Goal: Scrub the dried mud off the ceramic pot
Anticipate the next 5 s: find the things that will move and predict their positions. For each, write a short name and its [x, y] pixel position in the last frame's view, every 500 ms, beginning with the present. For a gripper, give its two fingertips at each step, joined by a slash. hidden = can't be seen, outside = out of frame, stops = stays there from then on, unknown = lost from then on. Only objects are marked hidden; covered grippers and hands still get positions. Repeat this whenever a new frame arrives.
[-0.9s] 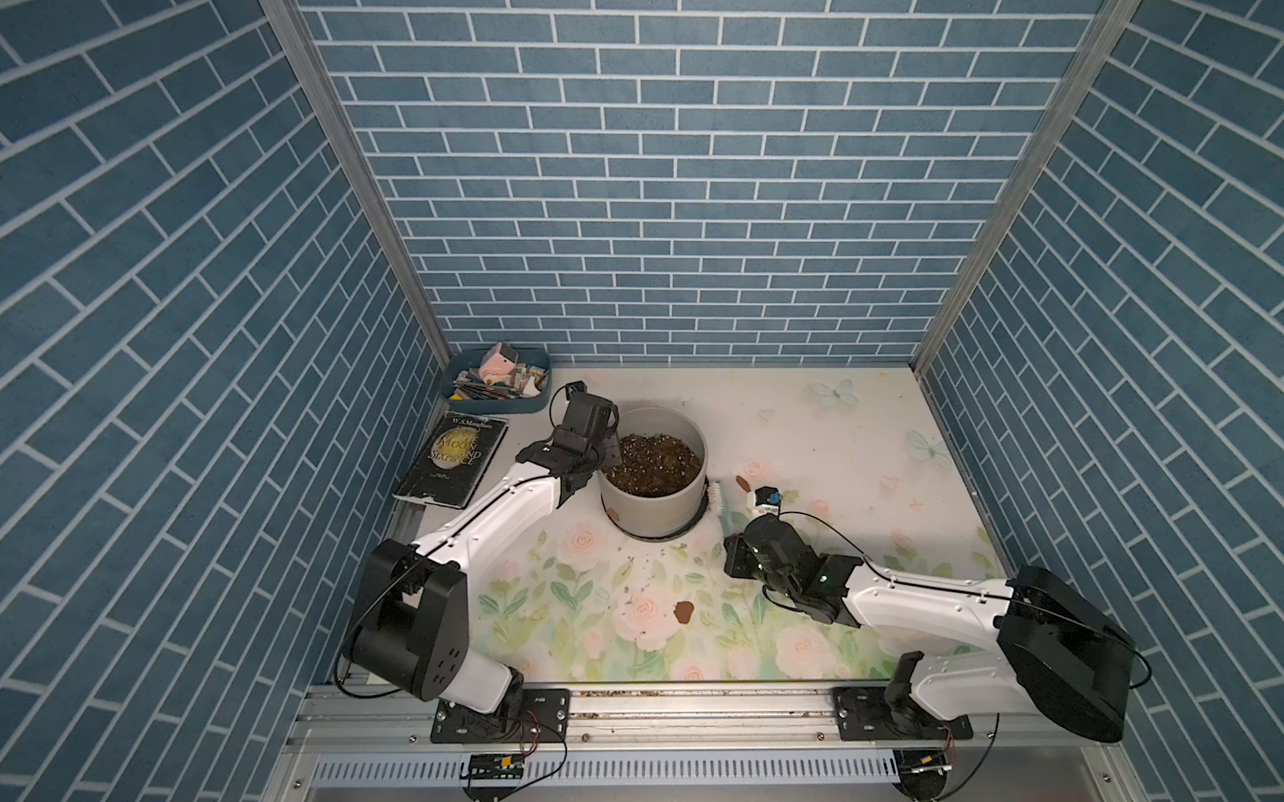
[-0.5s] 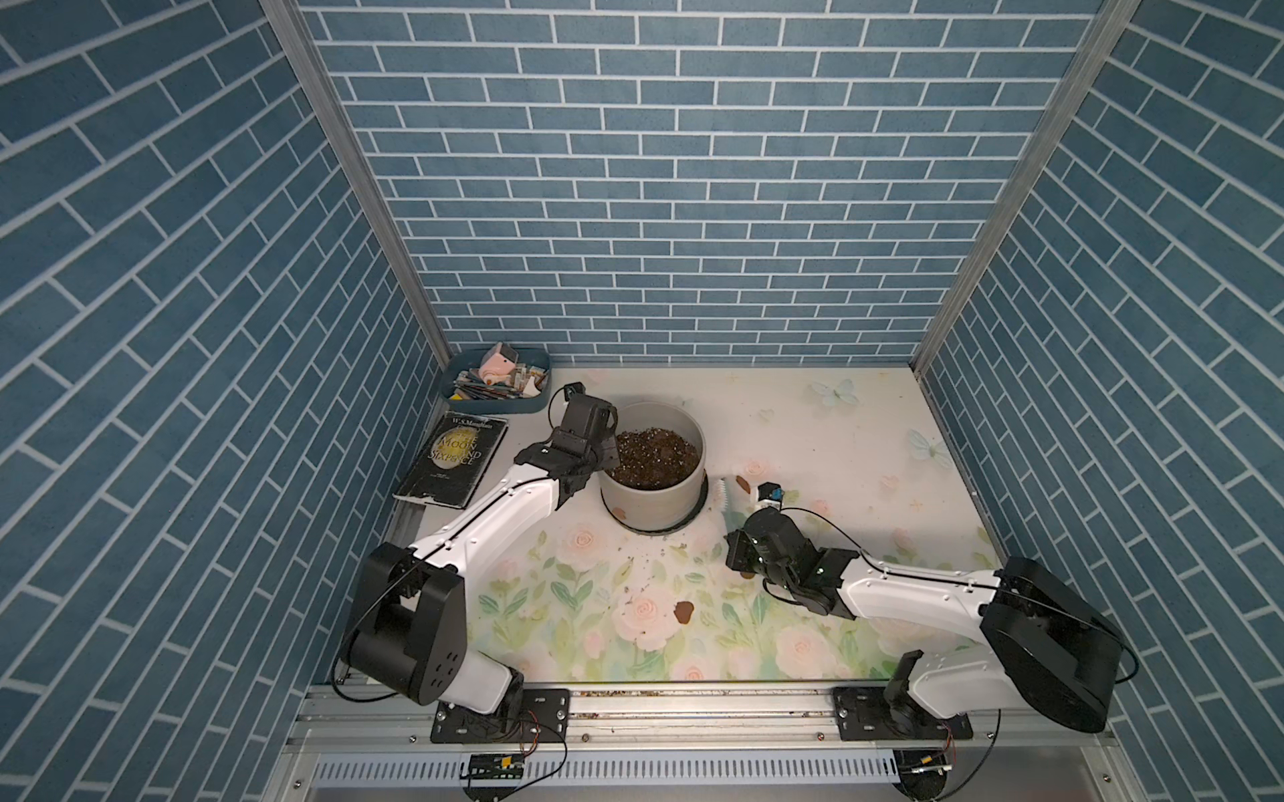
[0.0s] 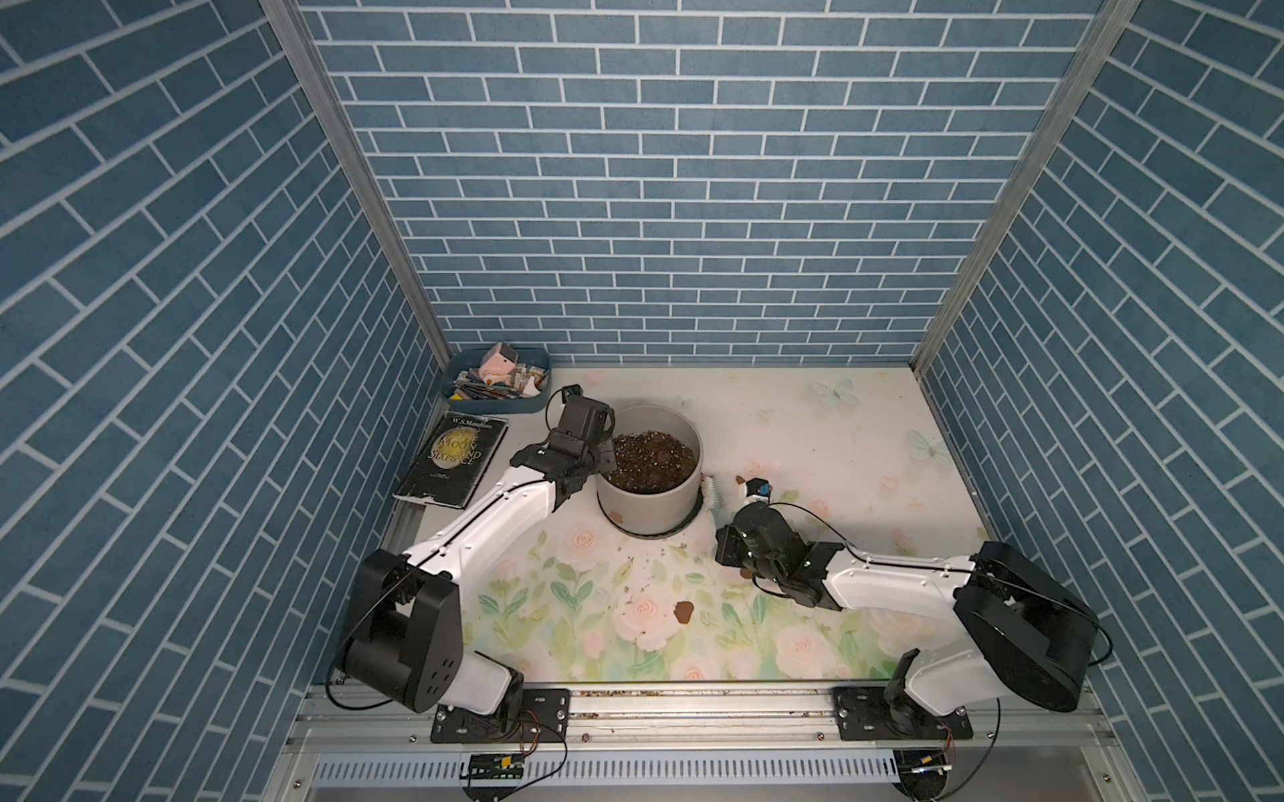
teal scrub brush: [718, 511] [712, 506] [711, 501] [719, 505] [765, 530] [782, 534] [784, 529] [783, 533] [785, 531] [788, 519] [754, 515]
robot's left gripper: [592, 448]/[599, 447] [591, 451]/[598, 449] [590, 451]/[597, 450] [590, 452]/[597, 451] [590, 452]/[596, 451] [581, 444]/[607, 438] [580, 436]/[610, 430] [577, 438]/[608, 431] [592, 436]/[607, 433] [589, 438]/[597, 436] [581, 418]/[613, 410]
robot's right gripper: [718, 533]/[720, 533] [706, 526]/[707, 526] [707, 523]/[708, 523] [719, 530]/[720, 531] [768, 556]/[770, 556] [787, 552]/[789, 552] [787, 549]/[789, 549] [787, 558]/[789, 558] [789, 560]/[791, 560] [790, 545]/[792, 545] [750, 540]/[752, 541]

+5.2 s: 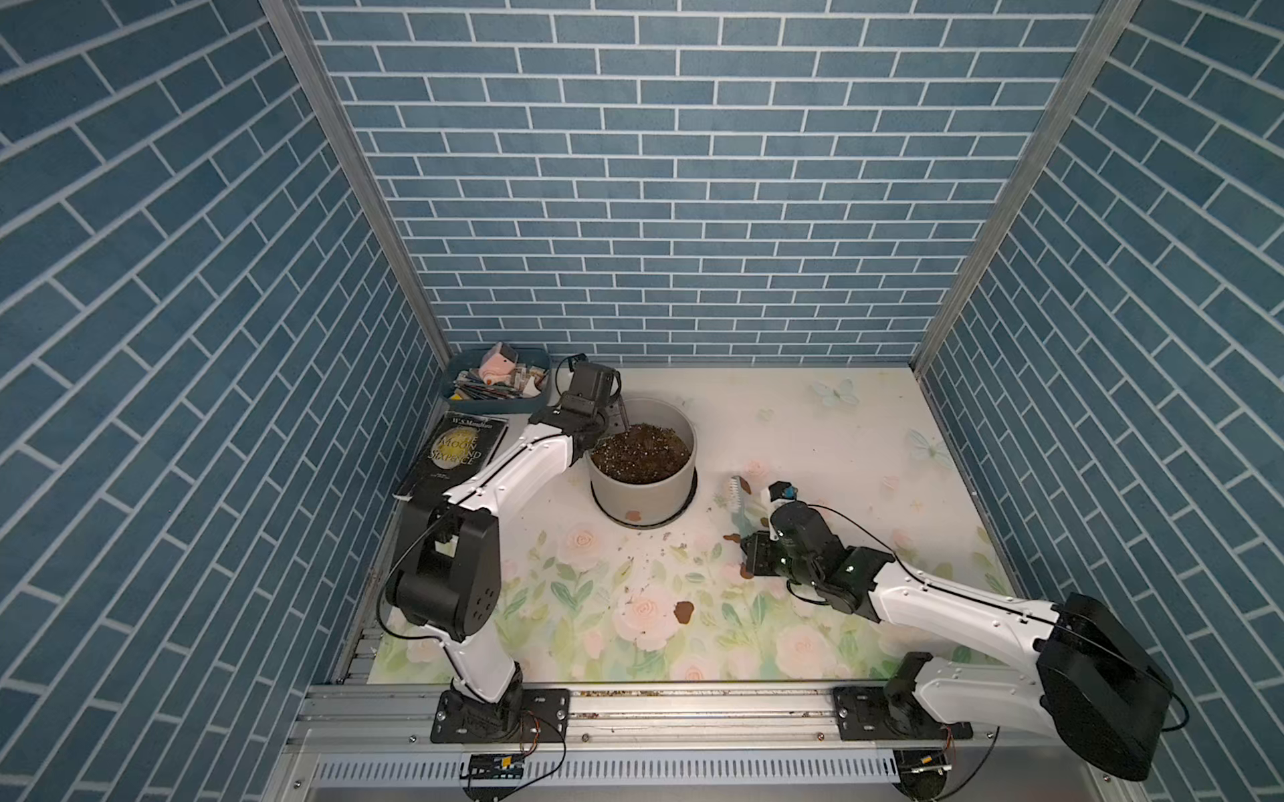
teal scrub brush: [742, 513] [735, 511] [727, 508] [707, 511] [702, 507] [701, 509] [710, 520] [747, 526] [788, 530] [821, 533] [821, 533]
robot's left gripper: [586, 418]/[617, 410] [590, 428]/[603, 425] [583, 451]/[604, 445] [586, 427]/[606, 421] [585, 443]/[591, 441] [586, 444]/[592, 442] [586, 444]/[593, 441] [570, 433]/[612, 422] [522, 446]/[573, 430] [492, 449]/[547, 429] [467, 500]/[516, 479]
robot's right gripper: [742, 543]/[744, 543] [734, 542]/[735, 542] [724, 534]/[726, 534] [710, 537]/[712, 537] [704, 529]/[706, 529] [683, 539]/[685, 539] [698, 549]/[700, 549] [798, 532]/[800, 532] [807, 551]/[821, 554] [846, 487]/[901, 507] [913, 517]/[966, 548]

